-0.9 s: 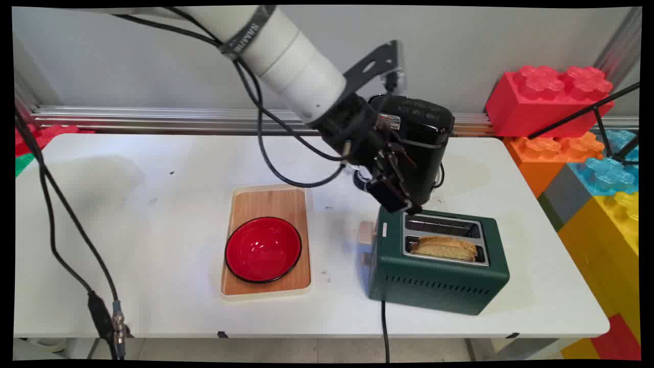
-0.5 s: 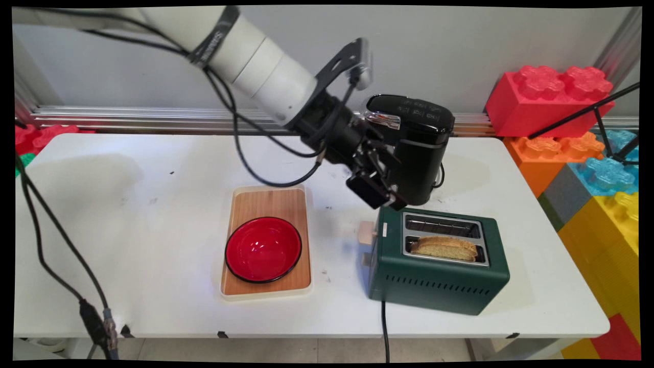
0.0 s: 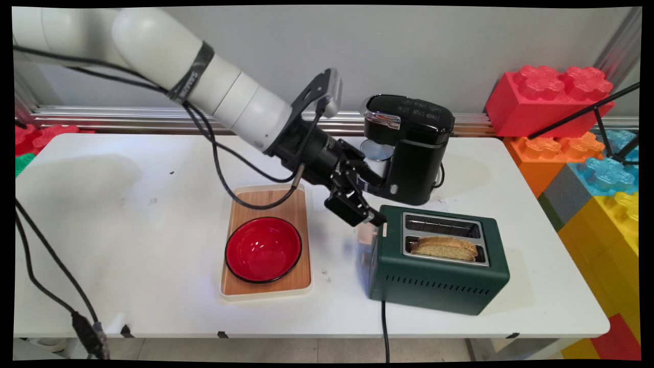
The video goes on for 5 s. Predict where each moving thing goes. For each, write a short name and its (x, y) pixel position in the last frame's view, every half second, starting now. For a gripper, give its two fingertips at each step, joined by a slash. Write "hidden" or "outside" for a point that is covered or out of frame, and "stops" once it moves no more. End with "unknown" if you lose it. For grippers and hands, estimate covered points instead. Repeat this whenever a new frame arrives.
beige toaster lever: (366, 233) (366, 233) (366, 233) (366, 233) (366, 233) (366, 235) (366, 236) (366, 238) (365, 240) (365, 244) (364, 248)
robot gripper: (381, 221)/(379, 182) (369, 225)/(368, 186) (366, 221)/(366, 202) (364, 219)/(366, 214) (364, 223)/(366, 218) (364, 226)/(366, 220) (366, 227)/(368, 221) (367, 229)/(369, 224) (368, 233)/(370, 228) (367, 238)/(369, 233) (364, 243)/(366, 238)

